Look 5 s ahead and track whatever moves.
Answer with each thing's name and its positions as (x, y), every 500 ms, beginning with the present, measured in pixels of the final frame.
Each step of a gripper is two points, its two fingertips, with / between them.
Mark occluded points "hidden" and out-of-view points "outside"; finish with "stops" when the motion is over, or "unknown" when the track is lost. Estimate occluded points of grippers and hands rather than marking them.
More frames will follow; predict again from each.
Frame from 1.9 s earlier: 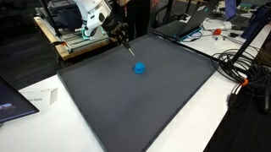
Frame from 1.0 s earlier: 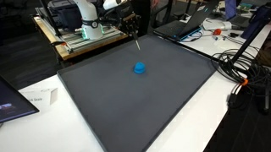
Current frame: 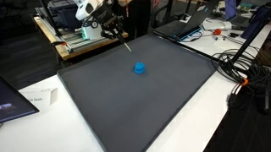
blue clay lump: (139, 68) (139, 68) (139, 68) (139, 68) (140, 68) (140, 68) (140, 67) (141, 67) (141, 67) (135, 68) (132, 66)
thin stick tool with black handle: (124, 43) (123, 53) (124, 59) (125, 63) (127, 64) (129, 66) (131, 66) (134, 65) (135, 65) (129, 66) (127, 62)
gripper: (122, 43)/(124, 41) (119, 53)/(121, 51) (121, 60)/(122, 58) (122, 65)/(123, 63) (123, 67)/(124, 66) (126, 67)/(127, 66) (129, 67)/(130, 66) (133, 66)/(135, 64) (132, 66)/(133, 65) (126, 67)/(127, 65) (123, 64)/(124, 62)

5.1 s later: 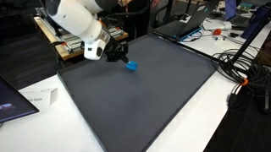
blue clay lump: (132, 65) (133, 58) (132, 53) (140, 55) (151, 60) (158, 64) (155, 64) (151, 65) (150, 65) stops
thin stick tool with black handle: (127, 61) (132, 49) (134, 40) (138, 37) (143, 36) (147, 34) (150, 34) (153, 33) (156, 33) (160, 34) (163, 34)
gripper: (124, 61)/(126, 60) (130, 48)/(133, 47) (132, 39)/(134, 39) (139, 33)/(141, 33) (145, 31)/(147, 31) (146, 31)/(148, 31) (146, 32)/(148, 31) (151, 30)/(153, 30) (160, 29)/(162, 29) (164, 30)/(165, 30) (165, 30)/(166, 31)

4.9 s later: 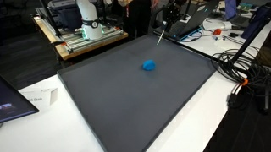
thin stick tool with black handle: (163, 34) (166, 35) (169, 39) (170, 44) (170, 49) (171, 51) (171, 54) (181, 53) (176, 47) (170, 41) (168, 44)
gripper: (164, 30)/(166, 31) (168, 31)/(169, 32) (171, 36)/(172, 37) (171, 42)/(172, 43) (172, 47)/(172, 48) (173, 48)/(174, 49) (173, 52)/(174, 53) (183, 50)/(184, 51) (177, 45)/(178, 45) (172, 38)/(173, 39) (169, 42)/(171, 42)

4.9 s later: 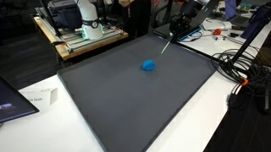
thin stick tool with black handle: (169, 43) (167, 52) (165, 59) (162, 60) (160, 59) (158, 61) (155, 62) (154, 65) (153, 67) (152, 66) (149, 64)
gripper: (170, 41)/(171, 41) (167, 50)/(169, 50) (164, 58)/(166, 58) (161, 58)/(163, 58) (159, 57)/(161, 57) (156, 60)/(158, 60) (154, 61)/(156, 60) (151, 64)/(153, 63) (150, 66)/(152, 66) (149, 65)/(151, 64) (147, 63)/(149, 62)

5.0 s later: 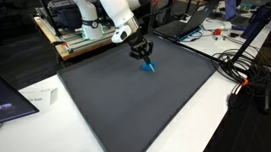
thin stick tool with black handle: (149, 64) (147, 64) (145, 64) (143, 63) (146, 54) (143, 56) (140, 58) (139, 58) (144, 55) (148, 53) (146, 53)
gripper: (147, 63)/(149, 62) (147, 63)/(149, 62) (144, 64)/(146, 63) (141, 61)/(143, 60) (143, 54)/(145, 52) (138, 56)/(140, 55) (137, 57)/(139, 55) (137, 57)/(139, 55) (142, 54)/(144, 53) (146, 52)/(147, 51) (145, 52)/(146, 51)

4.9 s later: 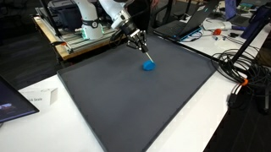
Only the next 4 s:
thin stick tool with black handle: (147, 53) (145, 52) (139, 50) (134, 41) (134, 33) (130, 28) (126, 22) (139, 29) (127, 51)
gripper: (145, 52)/(146, 51) (143, 51)/(145, 50) (137, 49)/(139, 48) (131, 39)/(133, 38) (133, 32)/(135, 31) (129, 27)/(130, 26) (124, 18)/(127, 18) (136, 26)/(141, 24) (134, 44)/(145, 37)

